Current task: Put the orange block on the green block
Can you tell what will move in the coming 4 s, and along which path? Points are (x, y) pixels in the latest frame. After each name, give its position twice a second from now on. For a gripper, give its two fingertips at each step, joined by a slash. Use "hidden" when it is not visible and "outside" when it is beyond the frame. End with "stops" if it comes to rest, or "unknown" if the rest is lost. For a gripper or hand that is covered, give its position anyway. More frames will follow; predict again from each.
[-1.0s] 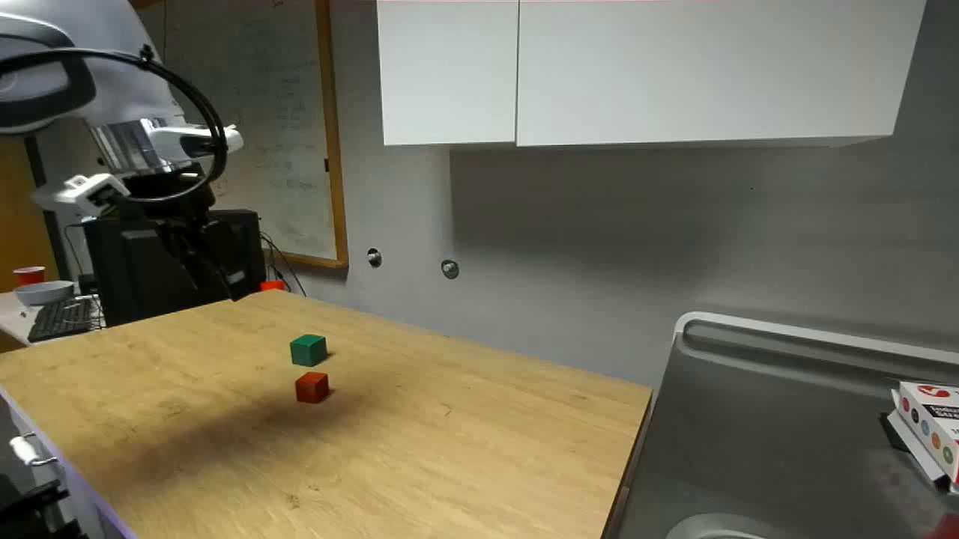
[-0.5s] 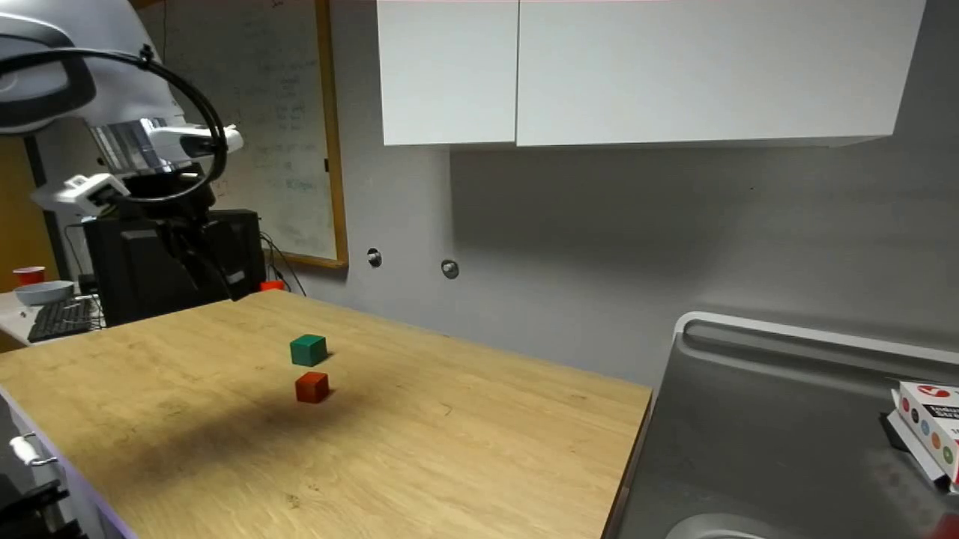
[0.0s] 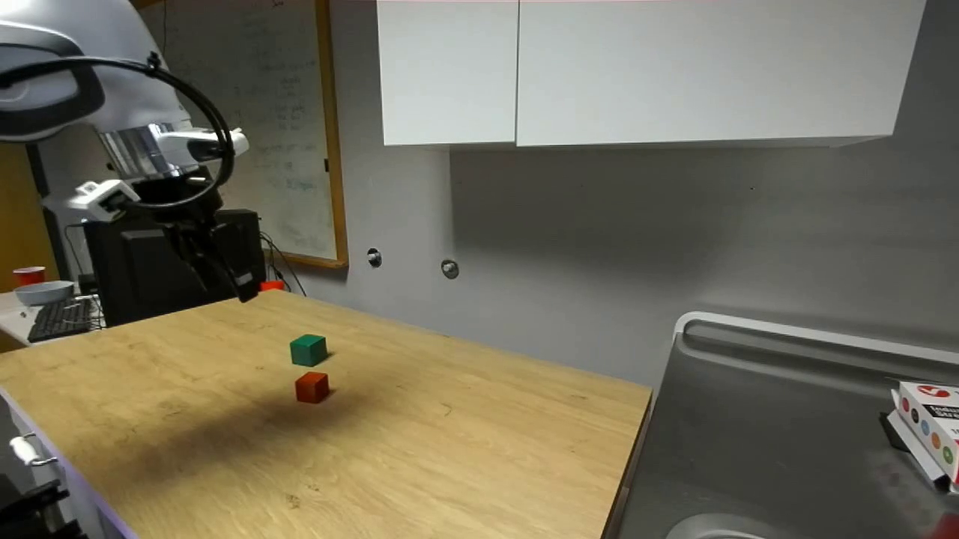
orange block: (312, 388) (312, 388) (312, 388) (312, 388) (312, 388) (329, 389) (328, 360) (316, 336) (307, 325)
gripper: (247, 301)/(213, 291) (281, 321)/(246, 311) (305, 352)/(269, 342) (329, 375)/(293, 365) (339, 401)/(306, 390) (340, 402)/(324, 396) (342, 372)/(325, 369) (328, 340)/(310, 340) (318, 331)/(300, 332)

